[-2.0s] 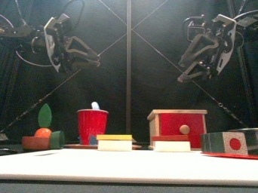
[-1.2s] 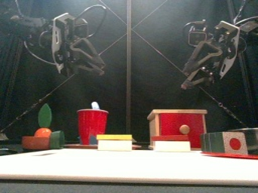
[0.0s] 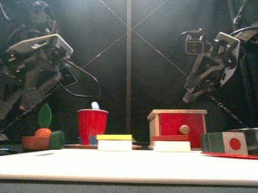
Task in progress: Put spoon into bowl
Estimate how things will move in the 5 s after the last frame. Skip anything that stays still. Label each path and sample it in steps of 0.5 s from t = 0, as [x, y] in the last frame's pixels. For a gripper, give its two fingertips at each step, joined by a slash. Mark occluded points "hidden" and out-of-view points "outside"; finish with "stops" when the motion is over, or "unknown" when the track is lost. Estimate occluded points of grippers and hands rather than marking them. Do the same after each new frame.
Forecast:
spoon with yellow-green handle: [5, 152] [5, 152] [5, 152] [6, 152] [18, 107] [69, 76] [115, 77] [135, 74] [148, 68] [158, 67] [164, 65]
left gripper: [23, 109]/[1, 117] [0, 125]/[0, 131] [0, 139]/[0, 143] [0, 143]/[0, 146] [14, 102]/[5, 108] [70, 72]/[61, 82] [118, 74]/[113, 84] [138, 69]/[135, 79] [152, 61]/[150, 72] [161, 58]/[159, 69] [167, 54]/[166, 66]
right gripper: [186, 88]/[184, 100] [187, 92]/[184, 103] [187, 93]/[185, 104] [187, 93]/[186, 105] [189, 94]/[187, 106] [187, 89]/[187, 103] [183, 75]/[184, 92] [173, 58]/[175, 77] [161, 50]/[163, 70] [157, 50]/[159, 69] [158, 48]/[160, 66]

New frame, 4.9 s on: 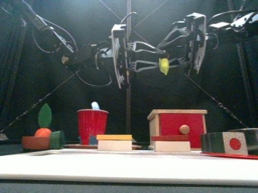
spoon with yellow-green handle: [164, 64] [163, 66] [163, 69] [169, 71] [207, 85] [253, 83] hidden hidden hidden hidden hidden
left gripper: [167, 53]/[166, 66] [167, 55]/[165, 67] [168, 54]/[166, 74] [170, 50]/[166, 79] [154, 44]/[152, 72] [148, 48]/[146, 75] [135, 51]/[135, 77] [127, 56]/[128, 81] [119, 61]/[121, 85] [113, 66]/[115, 88] [112, 67]/[114, 89]
right gripper: [157, 48]/[160, 67] [159, 51]/[160, 61] [161, 56]/[161, 66] [162, 61]/[163, 69] [194, 77]/[196, 84] [249, 85]/[256, 92] outside outside outside [256, 132]/[256, 136] [256, 123]/[256, 129]

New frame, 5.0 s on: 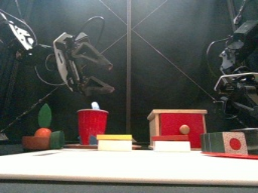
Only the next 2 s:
left gripper: [112, 67]/[114, 89] [112, 62]/[113, 85] [110, 45]/[112, 68] [111, 44]/[113, 67] [110, 43]/[112, 64]
right gripper: [256, 123]/[256, 129] [240, 96]/[256, 105] [215, 84]/[223, 98] [187, 59]/[183, 75] [189, 58]/[182, 73]

